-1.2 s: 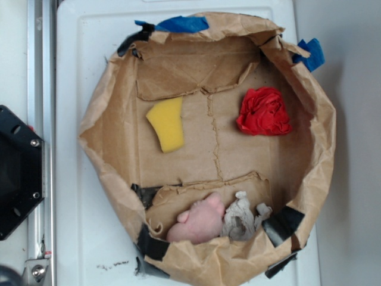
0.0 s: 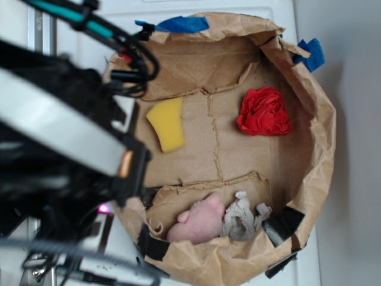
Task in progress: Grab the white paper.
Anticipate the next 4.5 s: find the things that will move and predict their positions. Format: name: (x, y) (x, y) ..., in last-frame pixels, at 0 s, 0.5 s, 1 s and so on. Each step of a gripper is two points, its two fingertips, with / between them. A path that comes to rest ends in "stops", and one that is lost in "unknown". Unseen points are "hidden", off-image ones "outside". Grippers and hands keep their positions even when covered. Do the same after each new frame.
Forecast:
crumpled white paper: (243, 220) (243, 220) (243, 220) (243, 220) (243, 220) (245, 228) (249, 235) (250, 240) (246, 222) (238, 172)
robot's right gripper: (131, 139)/(111, 221) (142, 132)/(119, 208) (181, 132)/(163, 200) (222, 137)/(209, 199) (231, 159)/(215, 216) (243, 171)/(229, 227) (249, 190)/(232, 242) (255, 206)/(239, 246) (248, 192)/(239, 219) (216, 139)/(214, 166)

